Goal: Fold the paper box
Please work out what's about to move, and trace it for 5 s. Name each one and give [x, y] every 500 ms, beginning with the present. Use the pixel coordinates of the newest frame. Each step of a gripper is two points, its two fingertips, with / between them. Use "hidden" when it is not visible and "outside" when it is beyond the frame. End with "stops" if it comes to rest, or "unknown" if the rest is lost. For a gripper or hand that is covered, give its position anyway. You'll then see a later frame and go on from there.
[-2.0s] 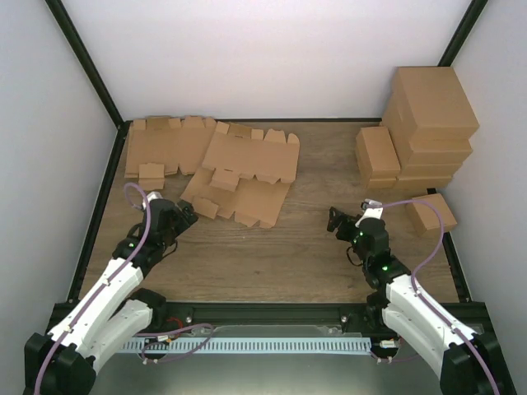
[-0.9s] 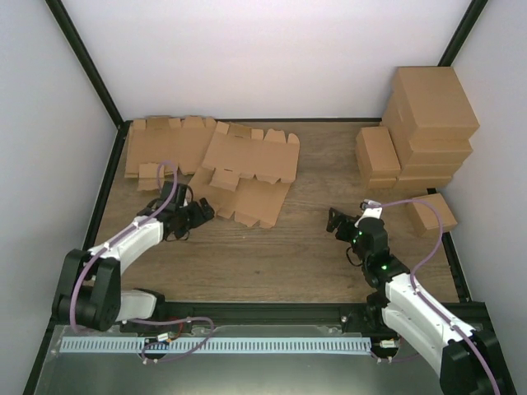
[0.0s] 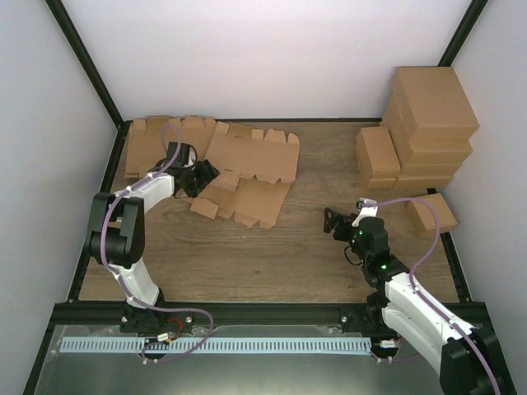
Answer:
flat cardboard box blank: [251, 156] [259, 154] [220, 117] [142, 138] [85, 153] [135, 178] [174, 239] [184, 252] [188, 254] stops
flat cardboard box blank: [237, 188] [237, 188] [237, 188] [237, 188] [237, 188] [237, 163] [238, 161] [237, 157] [235, 154] stops
robot's left gripper: [204, 185]/[218, 171] [222, 175]/[222, 174] [201, 114]/[202, 113] [97, 134]/[99, 134] [88, 150]/[90, 149] [94, 152]/[96, 151] [103, 153]/[104, 153] [132, 164]/[138, 161] [180, 214]/[203, 204] [194, 229]/[215, 219] [192, 222]/[213, 213]
robot's right gripper: [326, 209]/[352, 214] [326, 209]/[352, 215] [309, 215]/[330, 212] [246, 222]/[247, 221] [235, 230]/[235, 230] [247, 194]/[247, 194] [258, 202]/[259, 201] [266, 193]/[267, 192] [266, 175]/[269, 174] [266, 198]/[275, 194] [242, 261]/[254, 255]

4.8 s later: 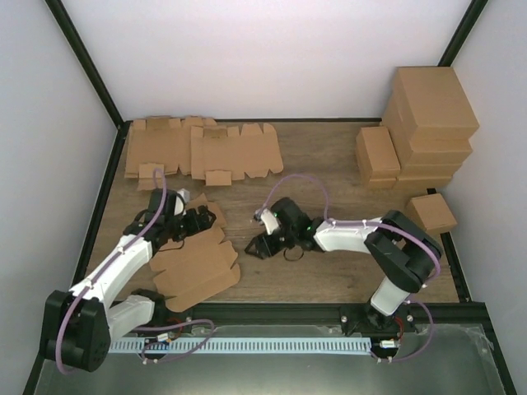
flat cardboard box blank: [189, 254] [189, 254] [194, 252] [220, 239] [239, 231] [240, 235] [240, 235] [240, 235] [255, 232] [266, 232] [268, 233]
robot's left gripper: [195, 226]/[215, 216] [191, 221]/[212, 212] [188, 210]/[210, 201] [164, 162]/[194, 158] [176, 178]/[205, 173] [185, 192]/[211, 185] [185, 201]/[210, 195] [190, 205]/[214, 198] [204, 221]/[226, 215] [226, 249]/[249, 243] [208, 236]/[228, 228]
robot's right gripper: [246, 250]/[257, 244] [237, 259]/[246, 256] [230, 256]/[230, 256] [242, 234]/[242, 234] [285, 198]/[311, 184] [284, 239]/[307, 239] [282, 257]/[298, 264] [276, 258]/[292, 267] [279, 235]/[293, 247] [292, 219]/[309, 225] [298, 224]/[310, 225]

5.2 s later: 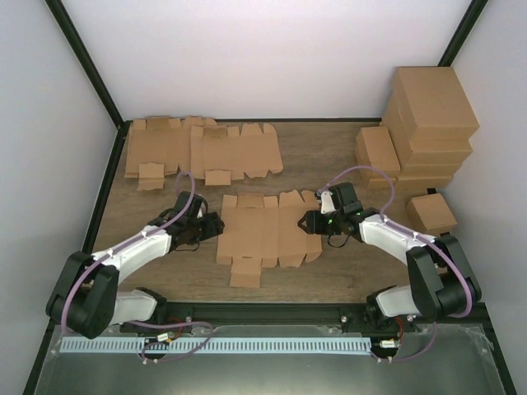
robot's left gripper: [207, 231]/[224, 224] [220, 230]/[231, 225] [228, 229]/[229, 228] [228, 225]/[232, 223] [225, 231]/[235, 227] [230, 231]/[235, 229] [232, 227]/[232, 227] [234, 213]/[235, 213] [250, 209]/[251, 210] stops
robot's right gripper: [299, 224]/[311, 225] [300, 225]/[310, 226] [300, 228]/[310, 229] [300, 237]/[311, 238] [300, 238]/[311, 239] [300, 238]/[310, 239] [298, 239]/[314, 241] [304, 227]/[326, 230] [298, 228]/[314, 229] [298, 206]/[308, 213] [295, 200]/[301, 213]

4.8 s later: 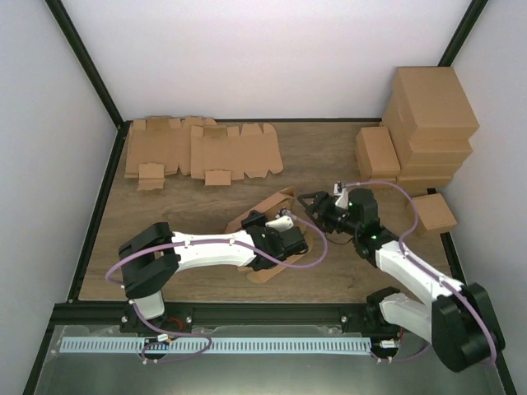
robot's left gripper: [253, 212]/[253, 212] [254, 213]/[254, 214] [254, 213]/[256, 216] [260, 214]/[273, 233] [240, 185]/[262, 200] [250, 198]/[267, 209] [253, 204]/[268, 216] [252, 206]/[265, 216] [251, 205]/[269, 220] [251, 201]/[270, 216] [254, 209]/[267, 220]
robot's right gripper: [299, 197]/[306, 209] [291, 194]/[294, 208] [283, 198]/[284, 205] [281, 198]/[281, 200] [280, 200]/[281, 203] [280, 201]/[281, 203] [279, 203]/[280, 205] stops

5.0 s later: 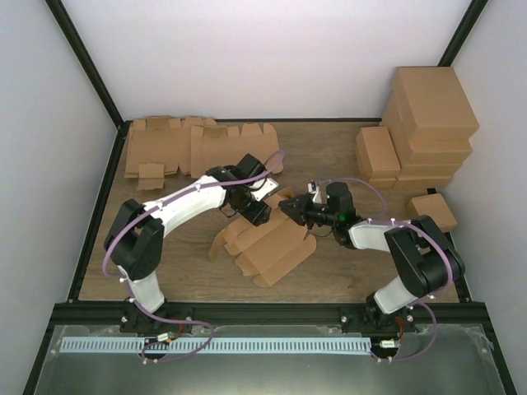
flat cardboard box blank: [268, 239] [268, 239] [268, 239] [274, 243] [275, 244] [274, 244] [275, 246] [279, 252] [282, 257] [285, 263] [287, 266]
robot's left gripper: [254, 209]/[267, 220] [257, 213]/[269, 224] [256, 212]/[268, 223] [258, 211]/[276, 228] [260, 211]/[273, 221] [259, 211]/[269, 219] [259, 211]/[269, 219] [265, 217]/[275, 226] [271, 225]/[281, 235] [273, 231]/[283, 242] [275, 232]/[286, 243]
robot's right gripper: [279, 204]/[281, 208] [289, 203]/[294, 207] [282, 197]/[290, 205] [282, 205]/[285, 208] [283, 208]/[286, 211] [283, 208]/[287, 212] [296, 203]/[299, 203] [294, 201]/[294, 201] [293, 215]/[293, 215] [295, 221]/[295, 221] [300, 226]/[301, 226]

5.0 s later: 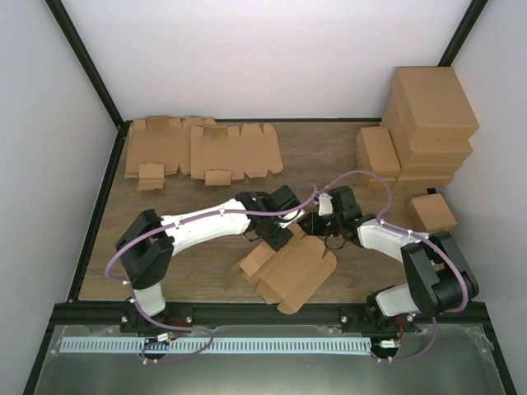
robot's right gripper: [299, 225]/[299, 225] [306, 225]/[308, 225] [309, 226]/[311, 226] [298, 230]/[300, 230] [296, 233]/[298, 233] [302, 233]/[302, 233] [312, 227]/[312, 227] [301, 228]/[302, 228] [303, 224]/[309, 224] [298, 230]/[301, 230] [295, 236]/[297, 236]

